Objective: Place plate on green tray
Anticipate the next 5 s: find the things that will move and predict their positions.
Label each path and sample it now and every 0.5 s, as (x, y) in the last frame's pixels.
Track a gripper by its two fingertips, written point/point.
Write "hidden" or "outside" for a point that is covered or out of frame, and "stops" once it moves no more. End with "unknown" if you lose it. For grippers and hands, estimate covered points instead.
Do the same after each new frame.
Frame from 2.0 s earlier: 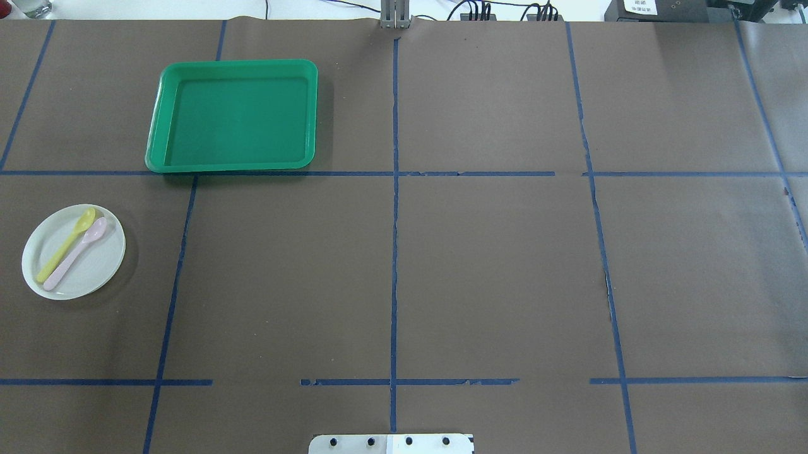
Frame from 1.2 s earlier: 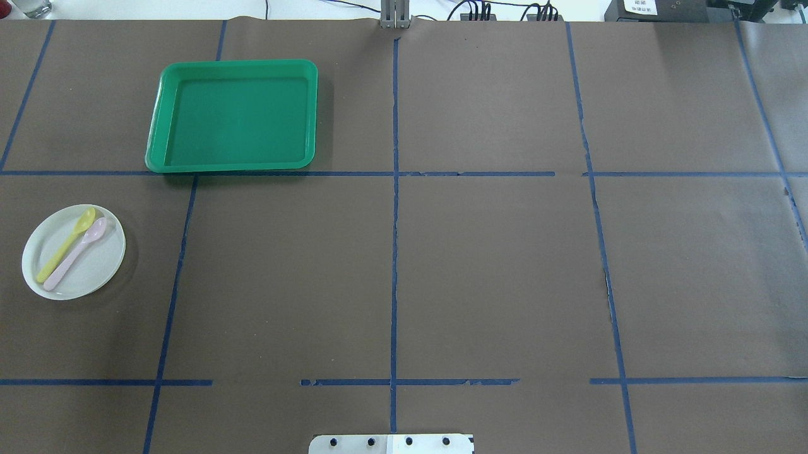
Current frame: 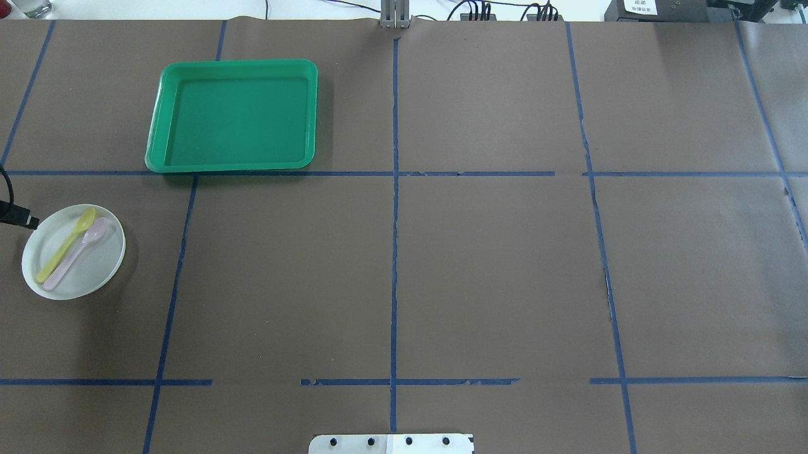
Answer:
white plate: (73, 251) (73, 251) (72, 251) (76, 250) (70, 254) (54, 237) (100, 179) (167, 125) (202, 110) (237, 101) (240, 108)
yellow plastic spoon: (68, 243) (68, 243) (67, 243) (70, 242) (64, 247) (48, 232) (91, 176) (157, 122) (191, 109) (226, 102) (230, 108)
pink plastic spoon: (78, 251) (78, 251) (77, 251) (81, 250) (77, 254) (62, 238) (109, 179) (175, 123) (209, 107) (244, 99) (249, 106)
black robot gripper: (38, 224)/(25, 233) (51, 236)/(38, 243) (51, 239)/(45, 243) (47, 240)/(43, 242) (31, 245)/(28, 248) (15, 233)/(12, 236) (58, 184)/(56, 186) (126, 136)/(123, 138) (164, 124)/(161, 128) (203, 119)/(197, 124) (208, 116)/(188, 134)

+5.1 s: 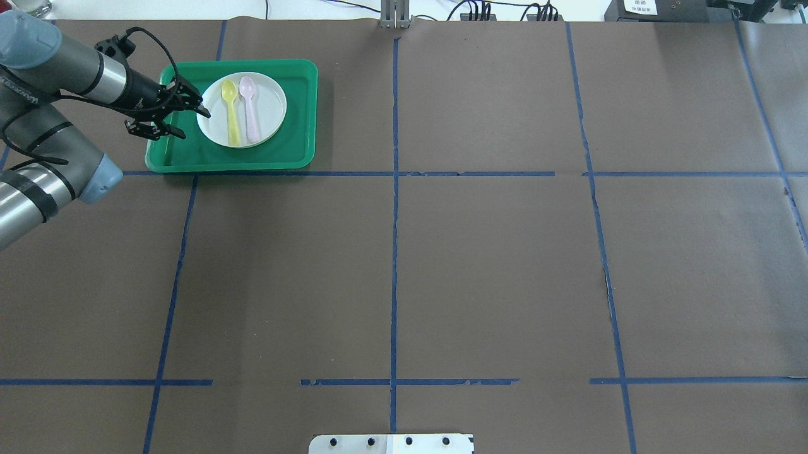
black robot gripper: (210, 115)/(186, 136) (198, 104)/(166, 128) (169, 92)/(127, 113) (90, 78)/(34, 81) outside outside outside outside outside outside outside

